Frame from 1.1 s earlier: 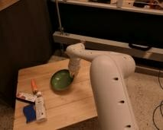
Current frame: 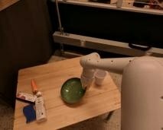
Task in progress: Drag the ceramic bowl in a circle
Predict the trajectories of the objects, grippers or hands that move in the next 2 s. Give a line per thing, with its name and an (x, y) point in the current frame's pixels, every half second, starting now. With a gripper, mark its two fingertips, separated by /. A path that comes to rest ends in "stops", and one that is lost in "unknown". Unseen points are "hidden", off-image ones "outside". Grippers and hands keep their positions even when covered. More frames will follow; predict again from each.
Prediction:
green ceramic bowl: (73, 91) (65, 95) (58, 92) (59, 85) (65, 79)
robot's right gripper: (84, 88)/(85, 88) (77, 91)/(78, 91) (68, 86)/(69, 86) (69, 79)/(70, 79) (79, 77)/(79, 77)

